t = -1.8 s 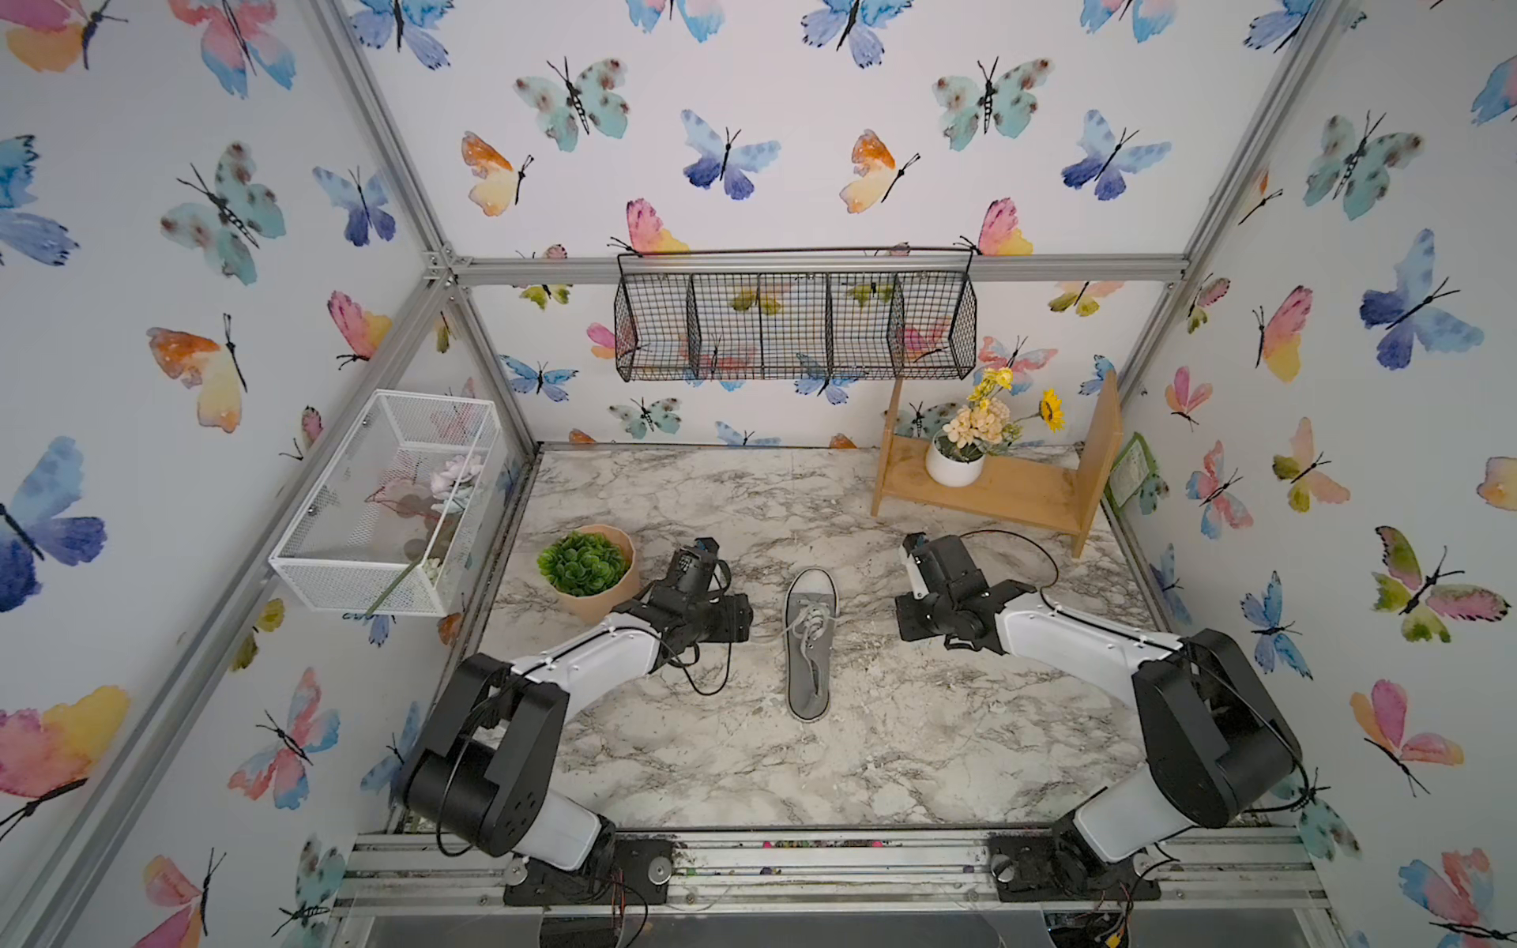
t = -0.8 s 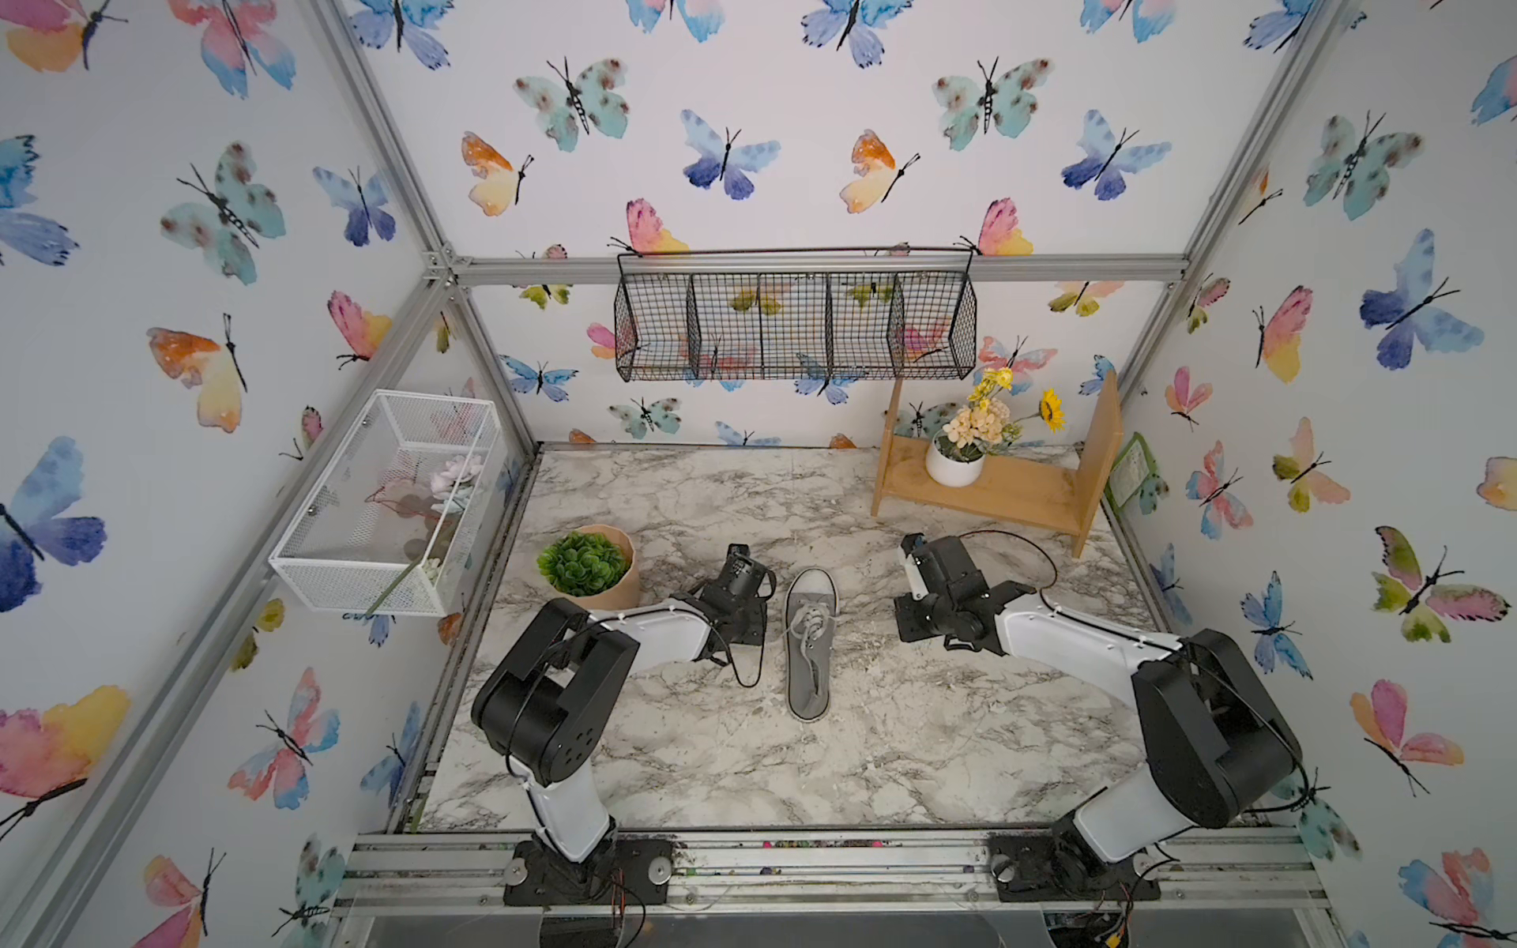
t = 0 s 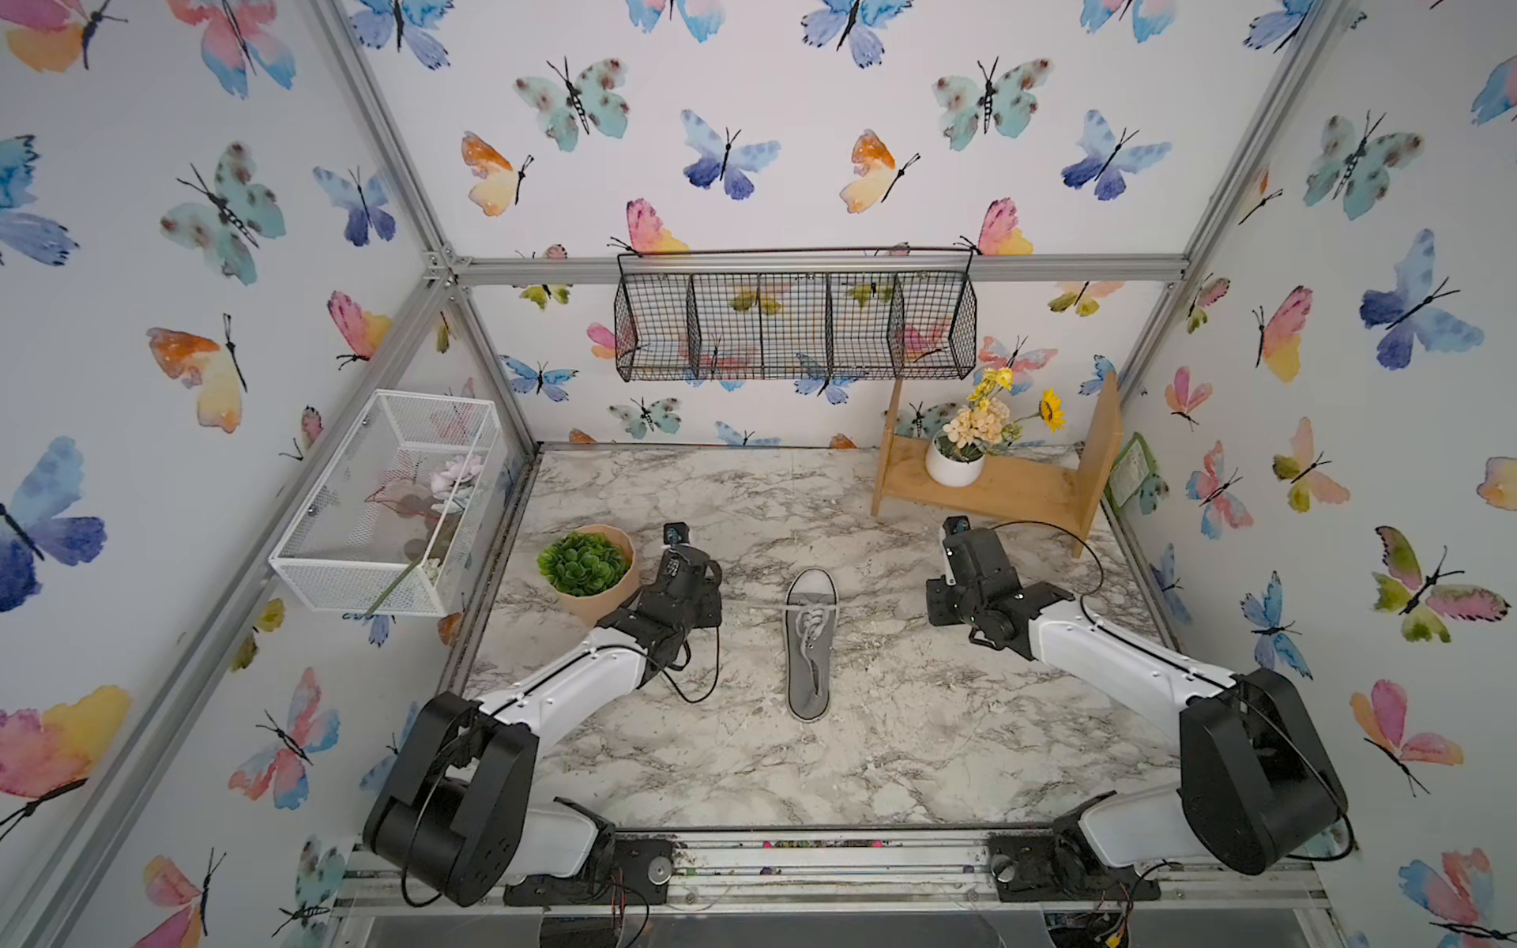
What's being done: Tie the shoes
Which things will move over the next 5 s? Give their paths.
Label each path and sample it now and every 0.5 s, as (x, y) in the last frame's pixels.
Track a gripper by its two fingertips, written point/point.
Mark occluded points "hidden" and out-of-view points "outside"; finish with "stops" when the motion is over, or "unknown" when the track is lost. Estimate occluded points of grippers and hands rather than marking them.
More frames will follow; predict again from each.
left gripper: (716, 609)/(716, 604) (676, 633)/(676, 628) (666, 639)/(666, 634) (668, 641)/(668, 636) (677, 642)/(677, 638) (678, 642)/(678, 638) (678, 642)/(678, 638) (678, 641)/(678, 636) (677, 638)/(677, 633) stops
right gripper: (932, 602)/(932, 607) (957, 610)/(957, 615) (966, 613)/(965, 623) (937, 614)/(937, 627) (868, 612)/(871, 624) (849, 608)/(851, 620) (842, 609)/(843, 615) (859, 608)/(859, 612) (895, 611)/(895, 616) (928, 617)/(928, 622) (927, 620)/(927, 625)

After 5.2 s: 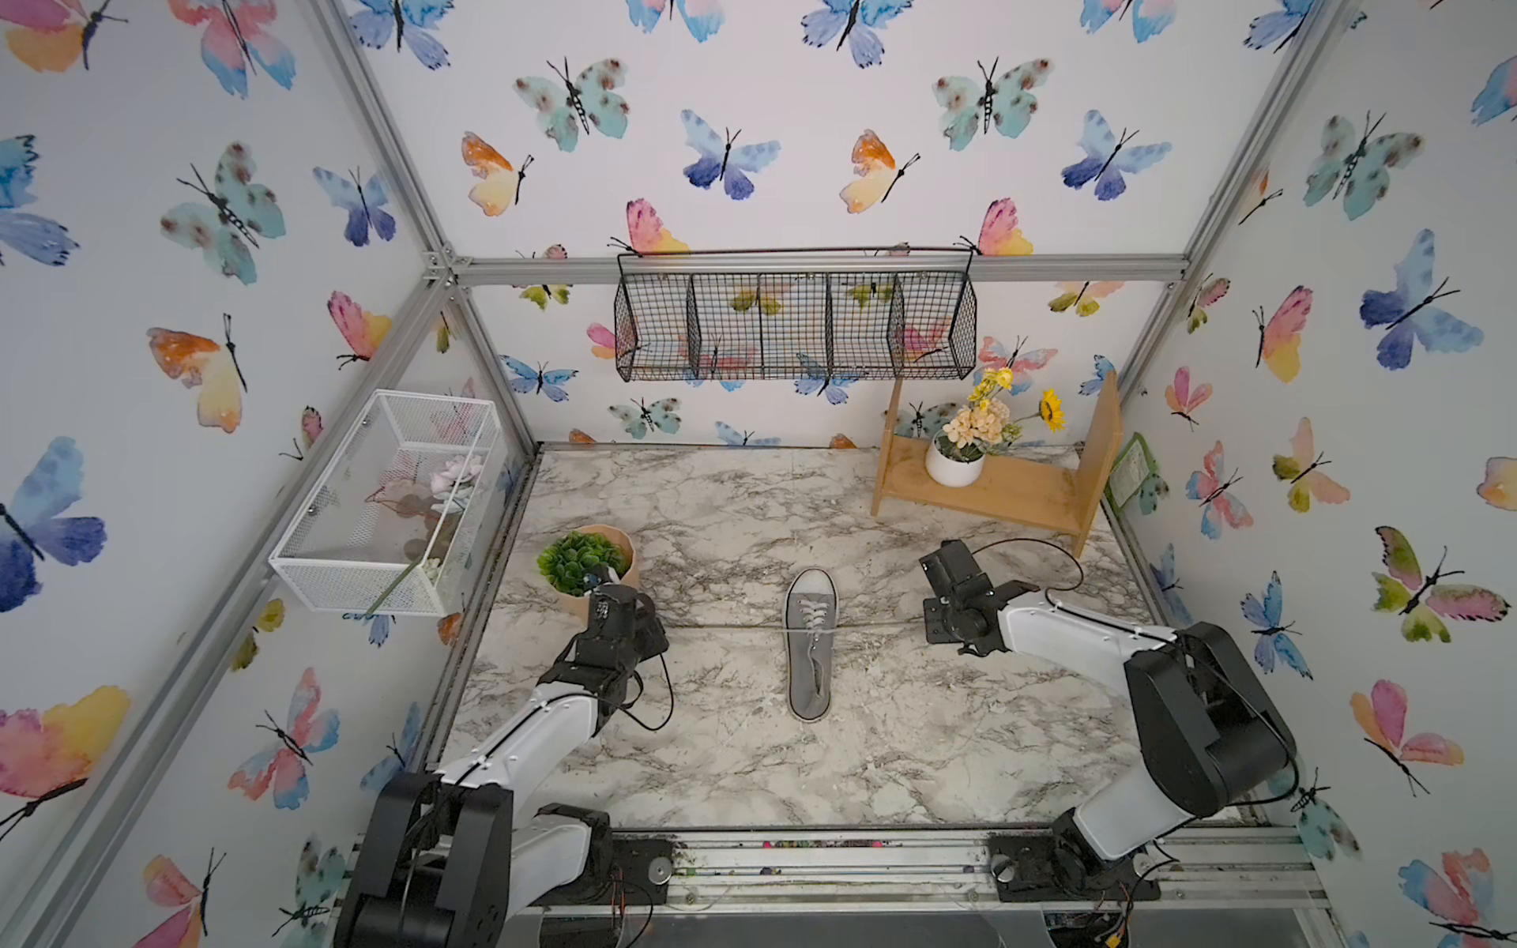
left gripper: (664, 633)/(664, 628) (670, 636)/(670, 631) (695, 603)/(695, 598) (743, 554)/(743, 548) (763, 540)/(763, 535) (766, 542)/(766, 537) (757, 552)/(757, 547) (723, 596)/(723, 589) (723, 639)/(723, 632) (758, 636)/(756, 625) (784, 625)/(779, 613)
right gripper: (927, 621)/(927, 626) (924, 622)/(924, 627) (909, 598)/(909, 605) (836, 606)/(836, 612) (789, 628)/(789, 633) (773, 621)/(773, 625) (772, 612)/(772, 617) (788, 608)/(788, 613) stops

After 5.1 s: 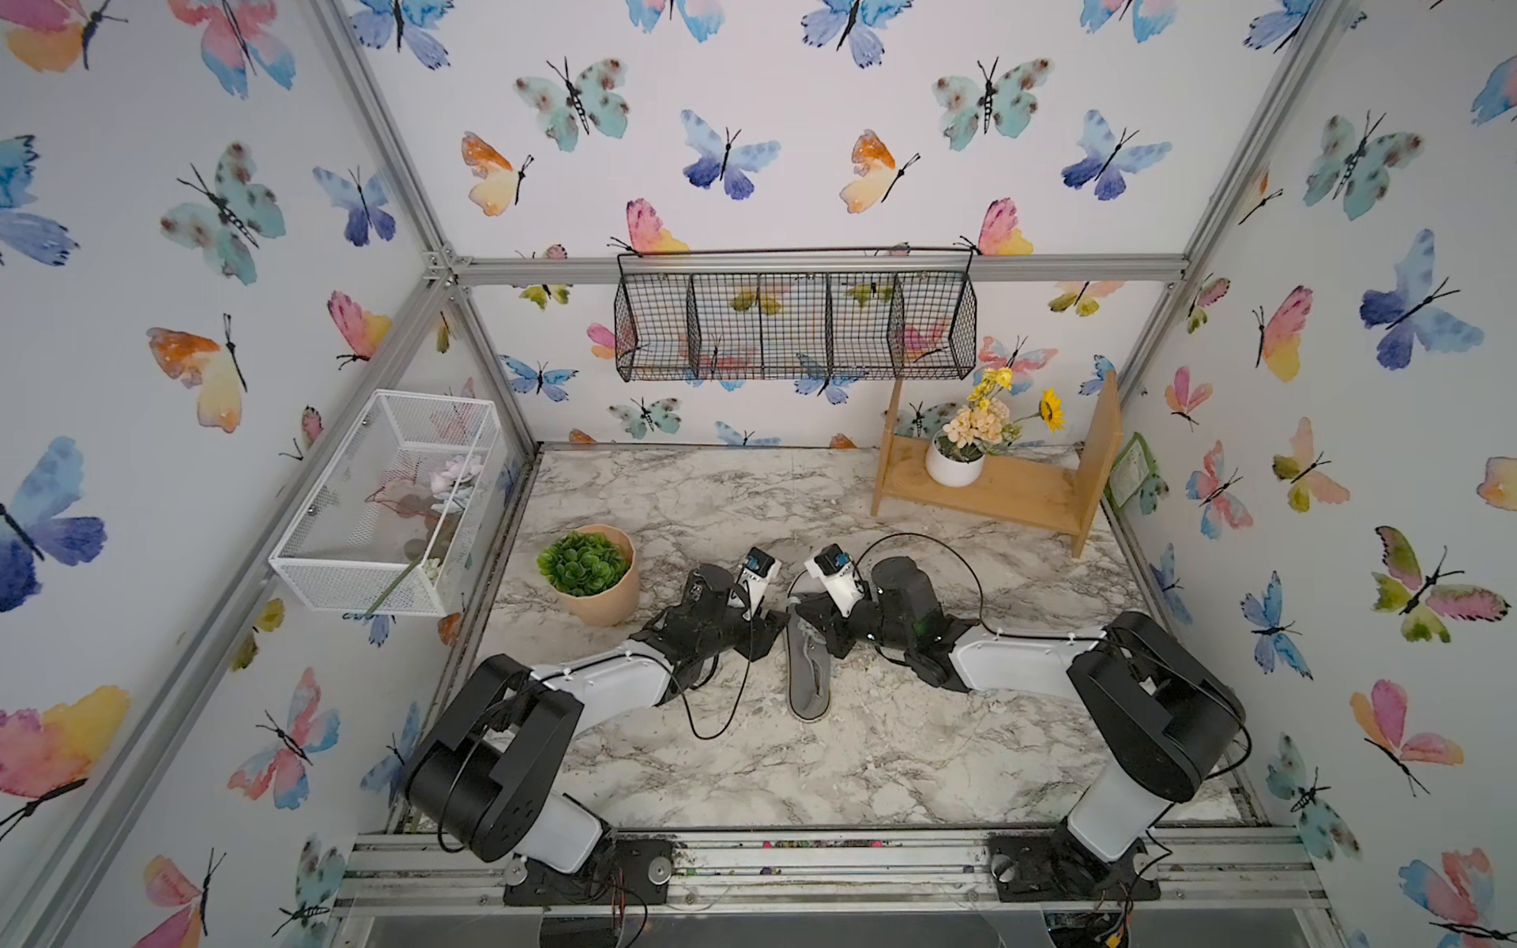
right gripper: (794, 604)/(794, 609) (794, 596)/(794, 600) (794, 592)/(794, 597) (794, 592)/(794, 597) (794, 591)/(794, 597) (794, 590)/(794, 597) (812, 603)/(813, 612) (869, 600)/(873, 613) (880, 618)/(880, 635) stops

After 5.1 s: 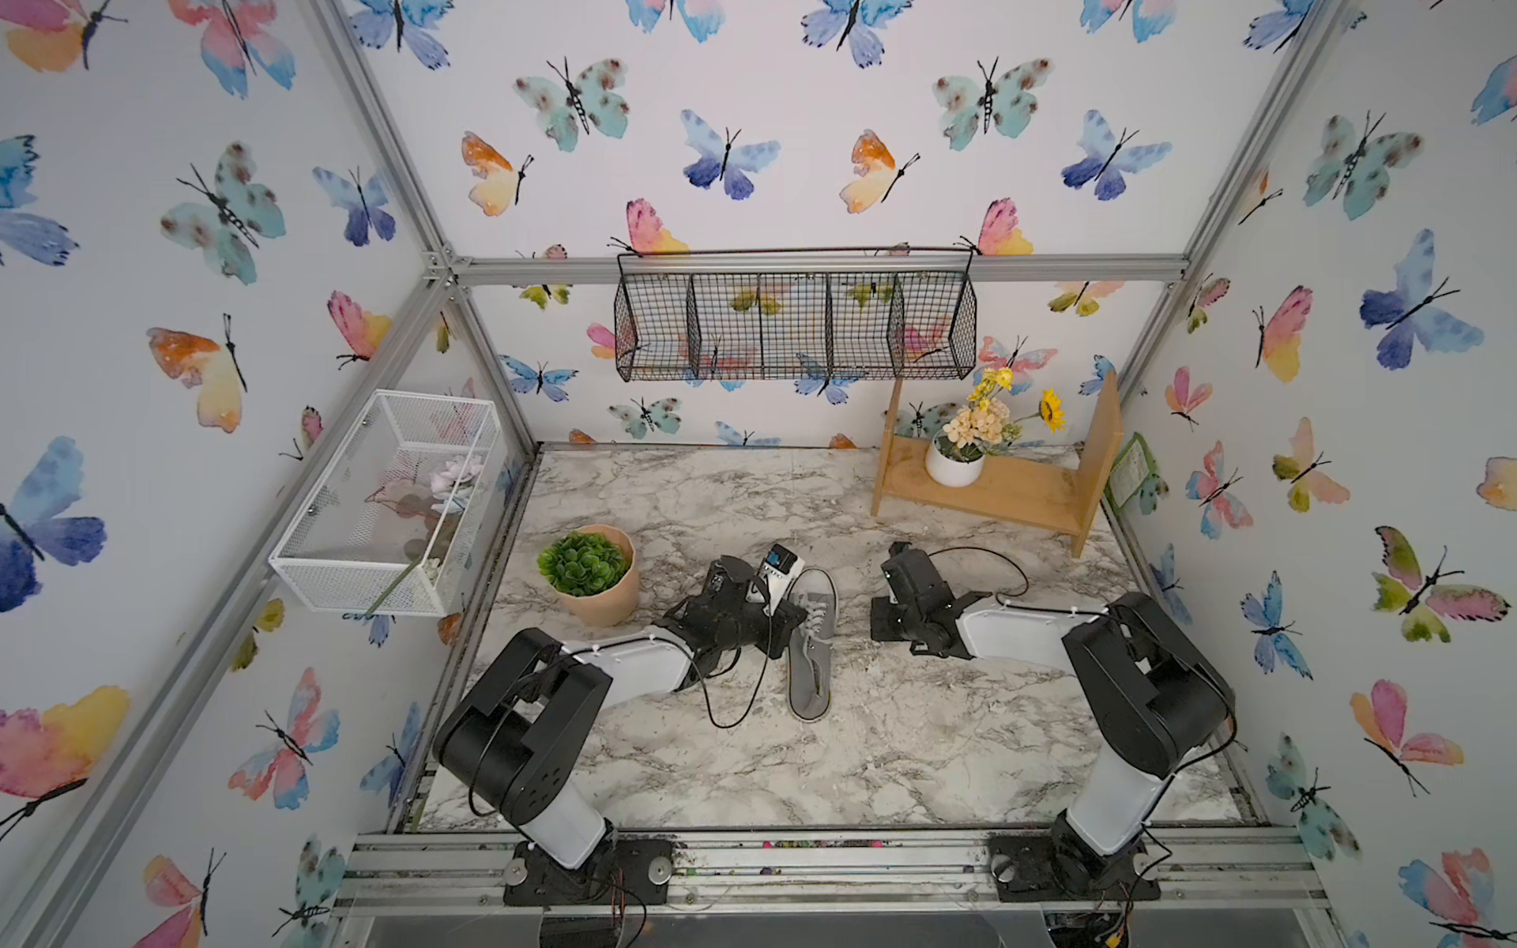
right gripper: (872, 621)/(872, 626) (858, 557)/(858, 564) (842, 563)/(843, 571) (846, 598)/(849, 607) (846, 600)/(849, 607) (838, 582)/(840, 589) (797, 554)/(798, 559) (779, 575)/(782, 579) (785, 595)/(787, 600) (800, 588)/(802, 596) (823, 587)/(826, 596)

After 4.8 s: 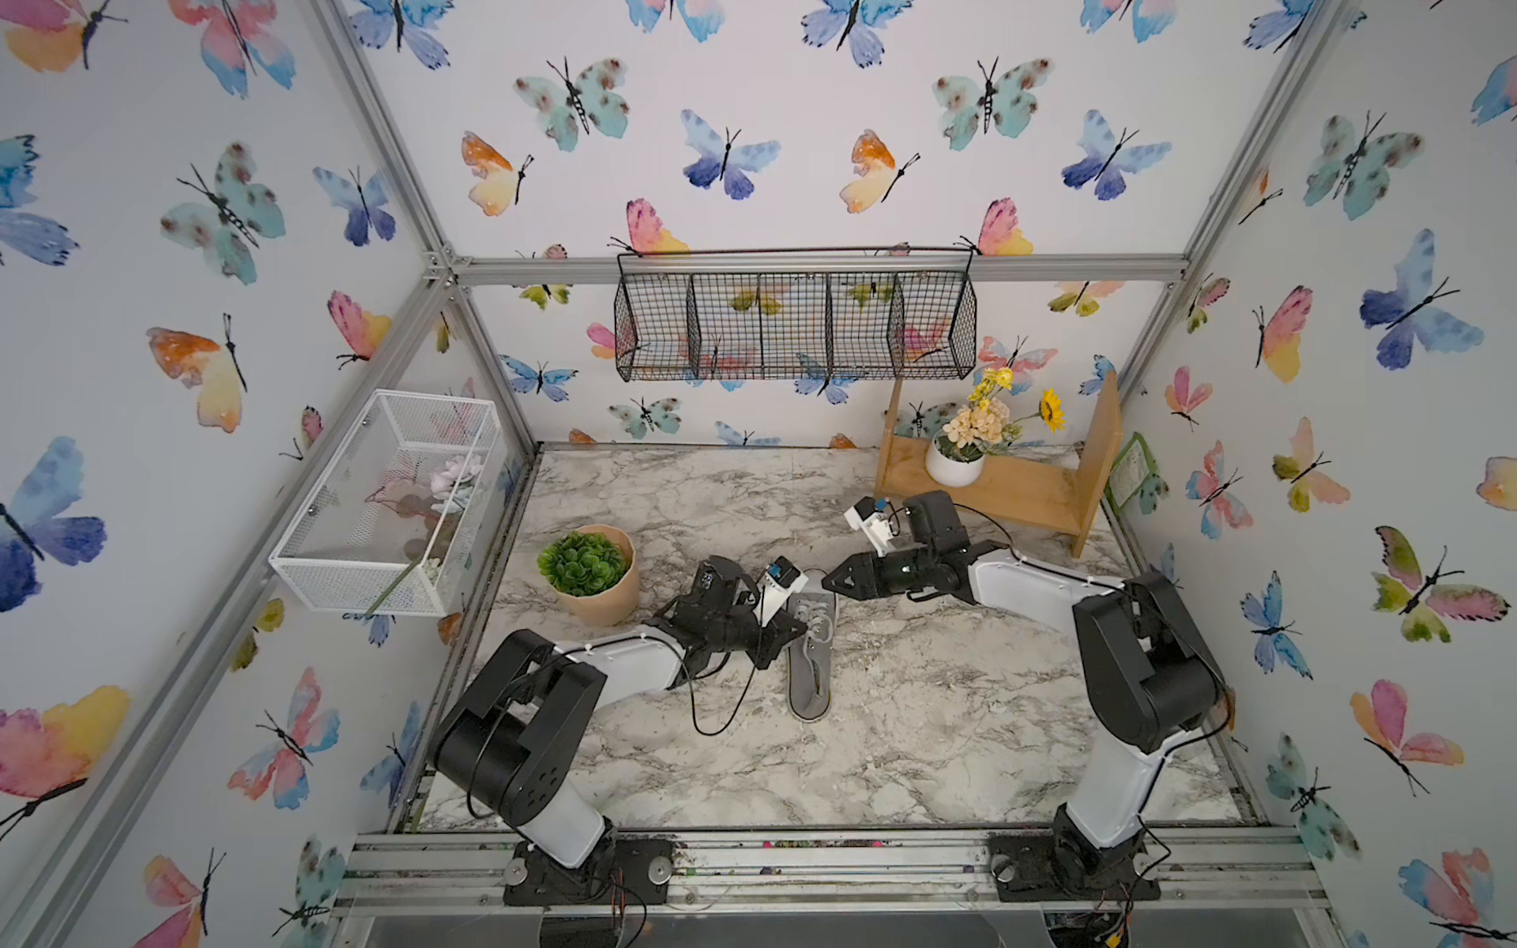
left gripper: (808, 628)/(806, 623) (811, 626)/(808, 621) (812, 626)/(810, 621) (813, 626)/(811, 621) (815, 629)/(807, 619) (784, 623)/(779, 611) (756, 627)/(756, 610) (762, 630)/(765, 616) (761, 624)/(761, 618) (755, 621)/(755, 616) (784, 624)/(783, 620)
right gripper: (823, 578)/(825, 588) (825, 600)/(827, 609) (805, 601)/(807, 612) (794, 602)/(797, 610) (797, 599)/(798, 604) stops

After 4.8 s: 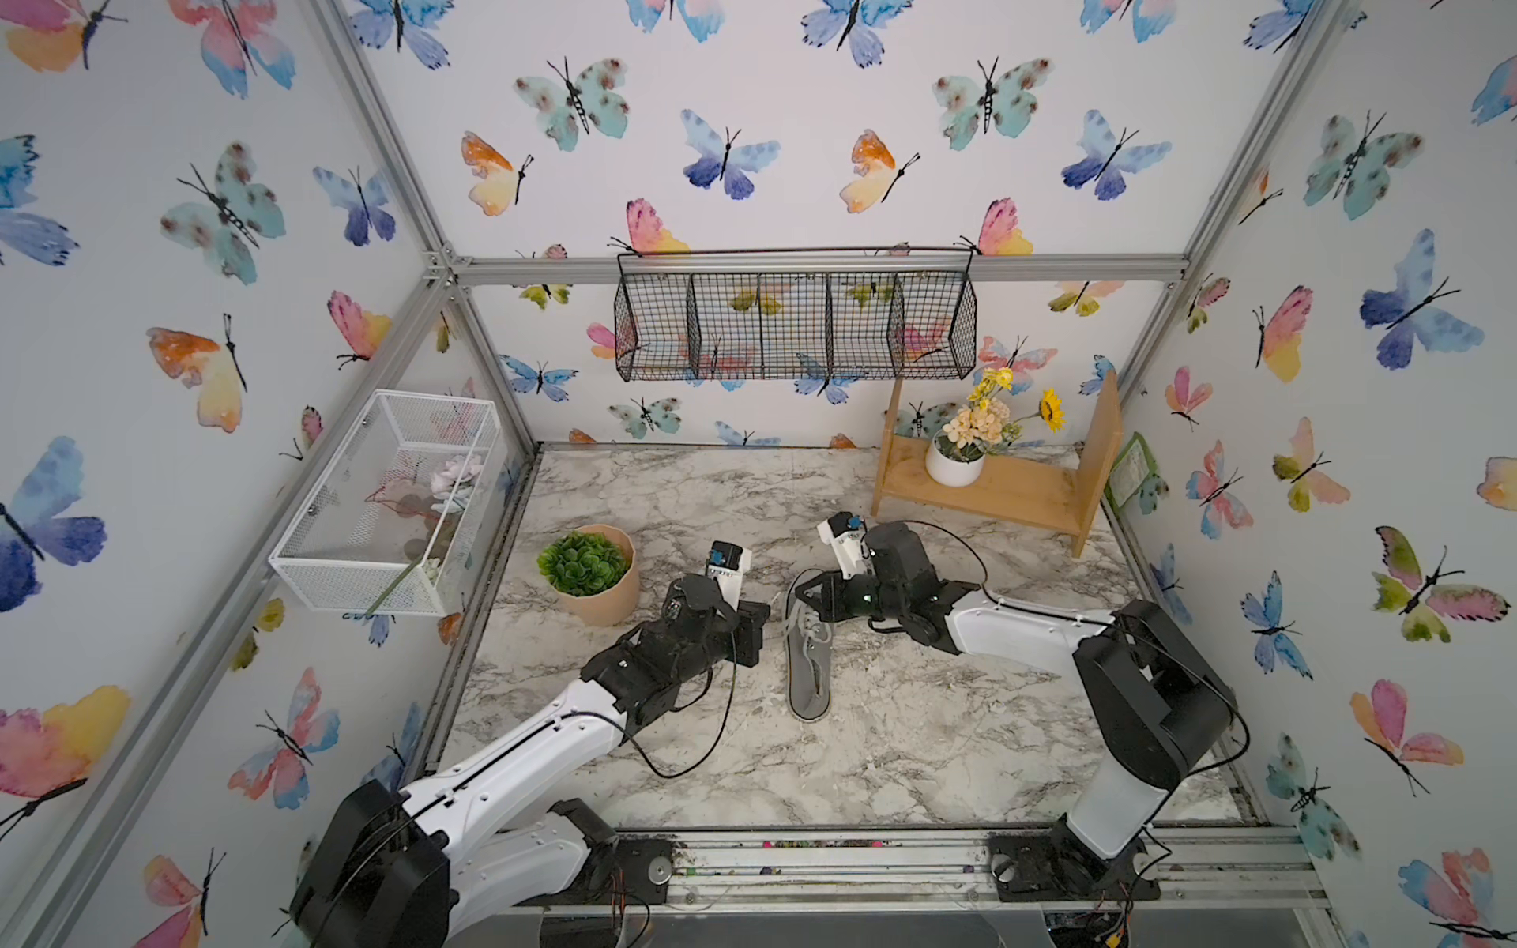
left gripper: (768, 614)/(768, 609) (808, 640)/(806, 635) (849, 664)/(846, 659) (870, 678)/(868, 673) (782, 652)/(780, 640) (789, 644)/(786, 632) (796, 636)/(793, 624) (804, 628)/(799, 616) stops
right gripper: (794, 588)/(794, 592) (792, 590)/(792, 595) (789, 588)/(789, 592) (789, 590)/(789, 595) (789, 590)/(789, 595) (789, 590)/(789, 595) (789, 590)/(789, 595) (789, 590)/(789, 595) (810, 597)/(812, 605) (826, 611)/(829, 622) (818, 647)/(823, 658)

